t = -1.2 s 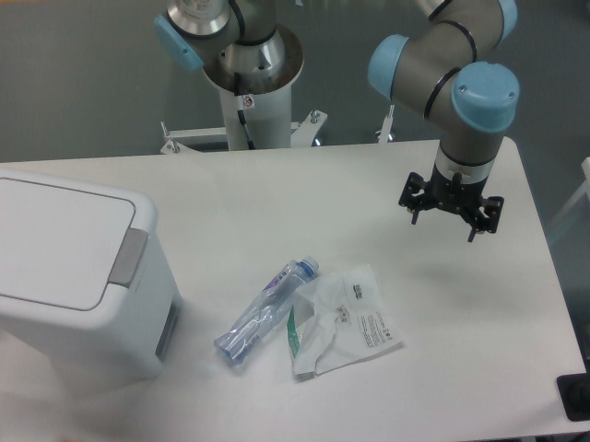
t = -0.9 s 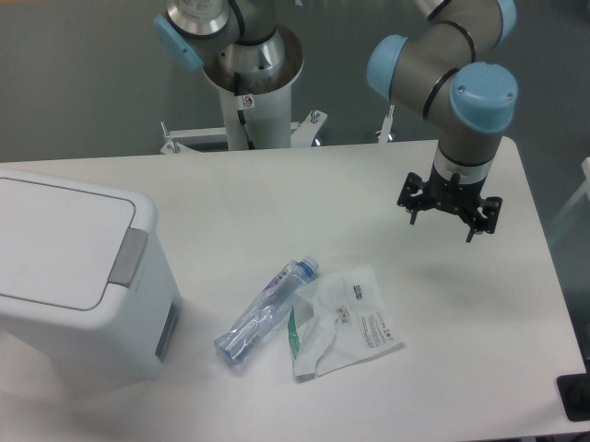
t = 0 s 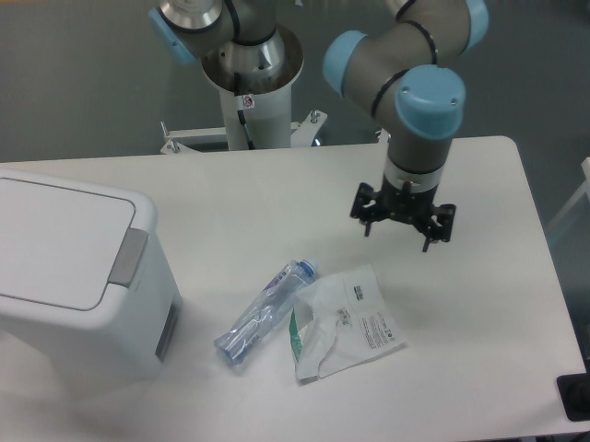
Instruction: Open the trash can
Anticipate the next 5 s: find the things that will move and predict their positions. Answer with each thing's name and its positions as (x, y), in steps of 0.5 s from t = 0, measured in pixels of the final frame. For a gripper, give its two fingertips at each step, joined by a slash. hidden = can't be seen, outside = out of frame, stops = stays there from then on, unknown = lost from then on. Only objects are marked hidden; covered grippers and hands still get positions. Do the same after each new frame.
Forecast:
white trash can lid: (57, 242) (57, 242) (57, 242) (57, 242) (57, 242) (57, 242) (57, 242) (57, 242) (38, 211) (4, 157) hidden
gripper: (422, 247)/(369, 233) (381, 262)/(323, 253) (327, 279)/(261, 272) (257, 286)/(186, 276) (215, 270)/(144, 251) (211, 269)/(142, 251) (209, 279)/(141, 261) (209, 280)/(141, 262) (209, 281)/(142, 263) (209, 281)/(142, 264) (220, 280)/(152, 263)

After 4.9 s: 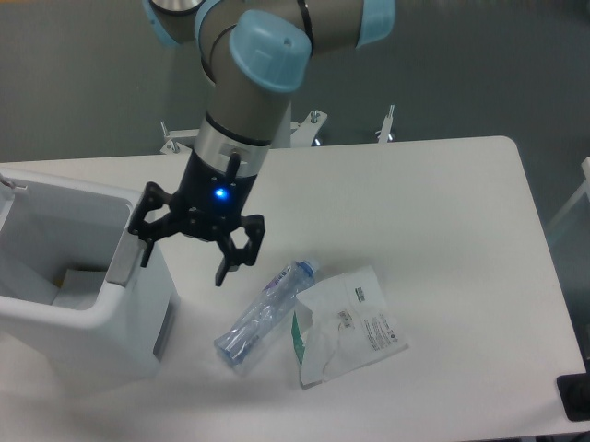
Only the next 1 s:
gripper: (210, 280)/(142, 261) (300, 281)/(234, 268) (419, 270)/(356, 265)

